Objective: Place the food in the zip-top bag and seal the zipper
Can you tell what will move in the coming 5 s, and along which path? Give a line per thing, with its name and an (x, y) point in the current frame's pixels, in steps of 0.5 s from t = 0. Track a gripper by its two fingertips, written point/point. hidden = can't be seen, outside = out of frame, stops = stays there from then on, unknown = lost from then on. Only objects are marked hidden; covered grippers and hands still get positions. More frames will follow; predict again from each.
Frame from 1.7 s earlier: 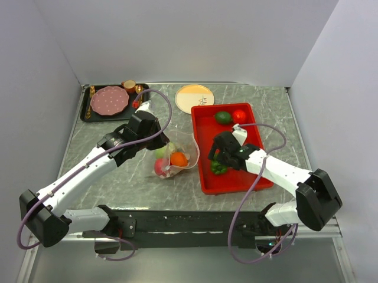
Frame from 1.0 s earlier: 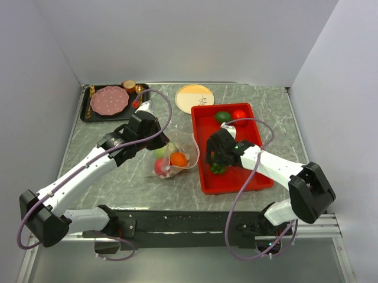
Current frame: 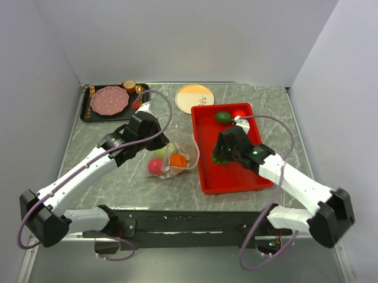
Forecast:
green bell pepper: (221, 155) (204, 151) (189, 149) (178, 151) (169, 152) (168, 153) stops
robot's right gripper: (215, 151)/(229, 154) (205, 145)/(218, 147) (182, 151)/(194, 150) (170, 148)/(184, 146) (178, 145)/(195, 144) (223, 124)/(240, 132) (218, 110)/(234, 118) (217, 116)/(232, 123) (219, 123)/(228, 126) (219, 120)/(234, 127) (218, 115)/(232, 123)

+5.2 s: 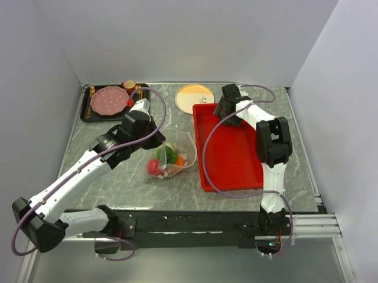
dark green avocado: (226, 116) (226, 117) (225, 122) (224, 141) (219, 147) (218, 151) (218, 152) (218, 154) (217, 154) (214, 147) (193, 150)
robot's right gripper: (218, 117)/(233, 124) (219, 114)/(232, 121) (219, 120)/(232, 126) (215, 140)/(230, 145) (216, 140)/(234, 143) (210, 149)/(227, 148) (210, 158)/(227, 157) (209, 154)/(225, 153) (210, 152)/(224, 152) (209, 138)/(223, 140) (183, 152)/(196, 151)

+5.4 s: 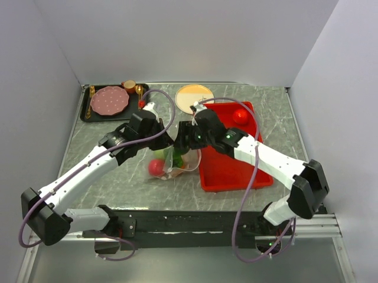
dark green avocado: (182, 147) (187, 152) (186, 157) (185, 161) stops
red tomato: (240, 117) (240, 117) (240, 117) hidden hidden (239, 117) (238, 118) (234, 125) (223, 139) stops
robot's right gripper: (174, 145)/(188, 143) (176, 141)/(195, 140) (198, 132)/(218, 134) (229, 125)/(247, 133) (230, 115)/(246, 122) (232, 111)/(248, 118) (231, 113)/(245, 119) (228, 121)/(241, 126) (214, 140)/(231, 143) (214, 140)/(232, 144) (213, 143)/(229, 146)

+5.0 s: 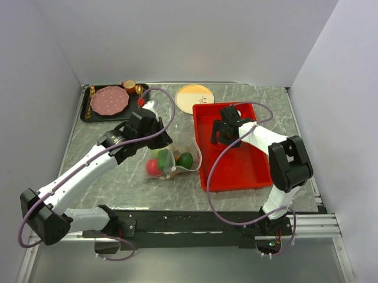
green bell pepper: (165, 160) (165, 160) (165, 160) (165, 160) (165, 160) (165, 160) (165, 160) (165, 160) (163, 161) (160, 160) (156, 160)
red tomato: (221, 141) (221, 141) (221, 140) (223, 141) (222, 141) (209, 146) (194, 150) (184, 147) (179, 149) (174, 149) (169, 151)
orange fruit: (175, 163) (175, 163) (175, 163) (175, 163) (175, 163) (175, 163) (175, 163) (175, 163) (174, 164) (171, 164) (167, 165)
robot's left gripper: (171, 141)/(171, 141) (171, 141)/(171, 141) (171, 141)/(171, 141) (174, 141)/(174, 141) (174, 140)/(174, 140) (174, 140)/(174, 140) (174, 140)/(174, 140) (175, 140)/(175, 140) (171, 139)/(171, 139) (165, 138)/(165, 138) (157, 137)/(157, 137)
robot's right gripper: (213, 143)/(230, 146) (213, 142)/(229, 145) (212, 139)/(228, 142) (215, 142)/(230, 146) (215, 140)/(230, 145) (204, 147)/(217, 150) (189, 153)/(202, 154) (175, 148)/(189, 149) (174, 143)/(192, 143) (191, 142)/(209, 143) (199, 152)/(218, 155)

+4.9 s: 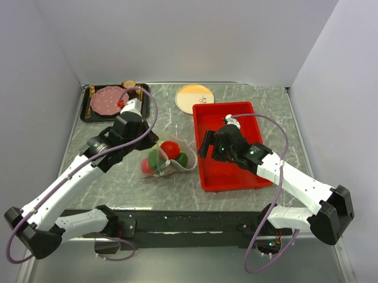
green bell pepper: (156, 160) (154, 162) (155, 162) (155, 162) (155, 163) (155, 166) (161, 169) (162, 169) (165, 165) stops
red tomato: (169, 150) (168, 153) (169, 153) (169, 153) (169, 153) (168, 153) (171, 146) (171, 146) (173, 142) stops
orange fruit: (167, 165) (165, 166) (166, 166) (166, 166) hidden hidden (167, 159) (167, 159) (169, 157) stops
robot's left gripper: (157, 137)/(157, 137) (159, 138)/(159, 138) (160, 138)/(160, 138) (160, 139)/(160, 139) (163, 142)/(163, 142) (166, 147)/(166, 147) (160, 155)/(171, 153) (155, 175)/(161, 167) (167, 185)/(172, 174) (170, 182)/(173, 171) (173, 178)/(174, 169)
robot's right gripper: (199, 152)/(218, 155) (201, 156)/(220, 160) (200, 159)/(218, 163) (193, 162)/(208, 166) (184, 147)/(194, 148) (186, 144)/(186, 144) (189, 139)/(189, 139) (189, 139)/(189, 139) (190, 135)/(190, 135) stops

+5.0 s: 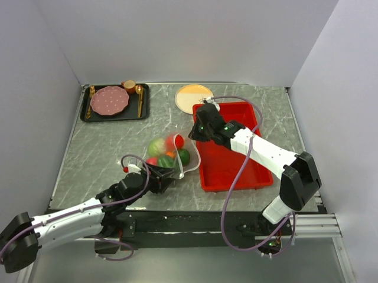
green bell pepper: (167, 164) (163, 163) stops
robot's left gripper: (173, 178)/(174, 169) (171, 174)/(171, 172) (165, 175)/(165, 173) (168, 175)/(168, 170) (167, 172)/(167, 172) (166, 172)/(166, 172) (167, 171)/(167, 171) (169, 173)/(169, 173) stops
robot's right gripper: (190, 136)/(190, 136) (191, 137)/(191, 137) (190, 138)/(190, 138) (190, 139)/(190, 139) (189, 140)/(190, 140) (193, 133)/(210, 137) (188, 164)/(199, 168) (173, 177)/(181, 180) (172, 177)/(178, 179) (174, 174)/(179, 176) (175, 173)/(179, 175)

